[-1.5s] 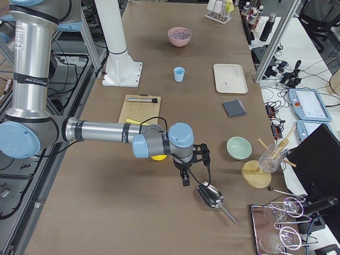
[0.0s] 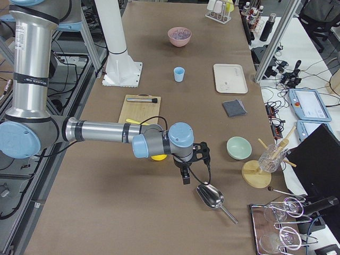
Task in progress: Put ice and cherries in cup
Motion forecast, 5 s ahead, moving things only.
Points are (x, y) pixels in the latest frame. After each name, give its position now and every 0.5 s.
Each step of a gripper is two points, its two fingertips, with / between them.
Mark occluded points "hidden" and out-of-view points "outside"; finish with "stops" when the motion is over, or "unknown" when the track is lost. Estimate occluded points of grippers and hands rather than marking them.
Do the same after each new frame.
robot's left gripper: outside outside outside (188, 7)/(187, 11) (183, 20)/(184, 23) (180, 29)/(182, 33) (179, 31)/(180, 35) (176, 34)/(178, 39) (176, 36)/(177, 41) (176, 37)/(177, 41) (176, 39)/(177, 41)
robot's right gripper: (183, 162)/(186, 180) (183, 161)/(187, 179) (181, 161)/(185, 179) (178, 159)/(182, 177) (177, 158)/(180, 176) (177, 163)/(180, 181) (176, 167)/(180, 185) (176, 167)/(181, 185) (175, 167)/(180, 185) stops

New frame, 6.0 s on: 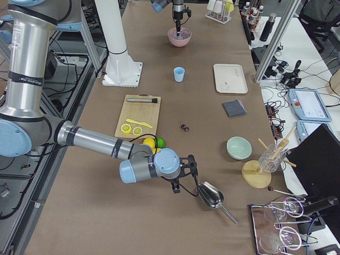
clear ice cube: (178, 34) (177, 44) (177, 54) (176, 62) hidden hidden hidden hidden hidden hidden hidden
robot's left gripper: (177, 36)/(178, 37) (180, 37)/(181, 38) (180, 50)/(180, 51) (175, 64)/(176, 65) (177, 66)/(177, 68) (182, 48)/(182, 52) (181, 32)/(178, 37) (180, 32)/(178, 37) (181, 35)/(179, 40) stops
robot's right gripper: (173, 168)/(177, 187) (173, 168)/(177, 186) (174, 168)/(177, 186) (178, 163)/(183, 181) (183, 156)/(188, 174) (186, 152)/(190, 169) (186, 150)/(190, 167) (185, 150)/(189, 167) (185, 150)/(189, 167) (185, 149)/(189, 166) (182, 150)/(186, 167)

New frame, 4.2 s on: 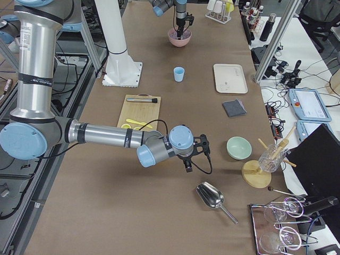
clear ice cube: (178, 38) (178, 38) (178, 38) (178, 37) (178, 36) (178, 42) (177, 52) (177, 63) hidden hidden hidden
robot's left gripper: (181, 36)/(179, 41) (179, 35)/(178, 40) (179, 37)/(178, 40) (179, 37)/(178, 40) (179, 38)/(178, 39) (180, 34)/(179, 35) (178, 47)/(178, 48) (176, 63)/(176, 65) (175, 67)/(176, 69) (176, 57)/(176, 61) (177, 40)/(175, 44)
robot's right gripper: (185, 149)/(189, 167) (184, 149)/(188, 166) (180, 150)/(184, 168) (177, 151)/(182, 168) (177, 151)/(181, 168) (178, 148)/(182, 165) (182, 132)/(186, 149) stops

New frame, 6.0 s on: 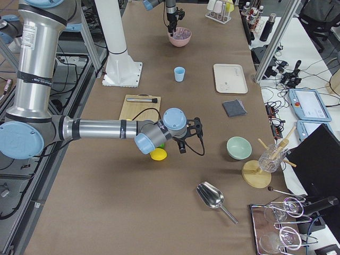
clear ice cube: (177, 38) (177, 38) (177, 38) (177, 38) (177, 38) (177, 38) (177, 38) (178, 38) (178, 37) (178, 36) (180, 47)
robot's left gripper: (174, 33)/(172, 37) (172, 33)/(173, 37) (174, 36)/(177, 39) (176, 37)/(179, 40) (176, 37)/(179, 40) (175, 38)/(178, 42) (174, 39)/(177, 42) (174, 41)/(176, 43) (174, 39)/(175, 41) (176, 37)/(177, 38) (178, 45)/(179, 46)

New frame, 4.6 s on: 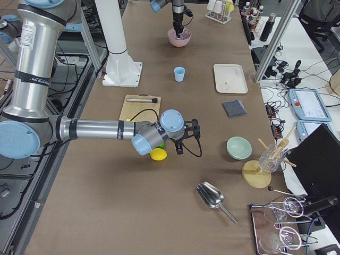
clear ice cube: (178, 36) (180, 49) (181, 58) (181, 62) (182, 66) hidden hidden hidden hidden hidden hidden
robot's left gripper: (177, 37)/(178, 39) (178, 47)/(179, 48) (180, 60)/(181, 62) (179, 66)/(180, 68) (178, 66)/(181, 69) (177, 65)/(181, 69) (178, 65)/(182, 69) (178, 65)/(182, 68) (178, 65)/(182, 68) (179, 63)/(183, 67) (181, 57)/(185, 60)
robot's right gripper: (177, 133)/(180, 149) (178, 130)/(181, 147) (180, 122)/(183, 138) (179, 120)/(183, 134) (180, 119)/(184, 132) (182, 118)/(185, 129) (183, 122)/(184, 132) (183, 123)/(184, 130) (184, 123)/(184, 130) (184, 127)/(184, 128) (187, 126)/(187, 126)

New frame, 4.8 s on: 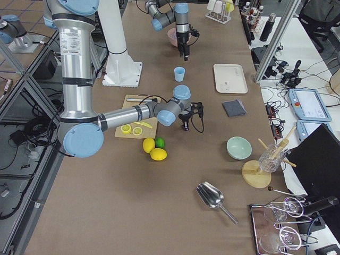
pair of dark red cherries: (185, 127) (185, 127) (185, 127) (184, 127) (183, 127) (186, 113) (188, 97) (185, 80) (181, 67) stops
robot's left gripper: (181, 59)/(185, 62) (181, 56)/(185, 59) (181, 56)/(185, 59) (181, 56)/(185, 59) (181, 56)/(185, 59) (181, 48)/(185, 51) (183, 32)/(186, 35) (183, 21)/(183, 26) (183, 20)/(183, 25) stops
robot's right gripper: (186, 126)/(186, 126) (188, 125)/(188, 125) (188, 121)/(188, 129) (187, 122)/(188, 132) (187, 127)/(187, 128) (189, 121)/(189, 121) (193, 97)/(193, 97) (189, 75)/(189, 75) (184, 66)/(184, 66) stops

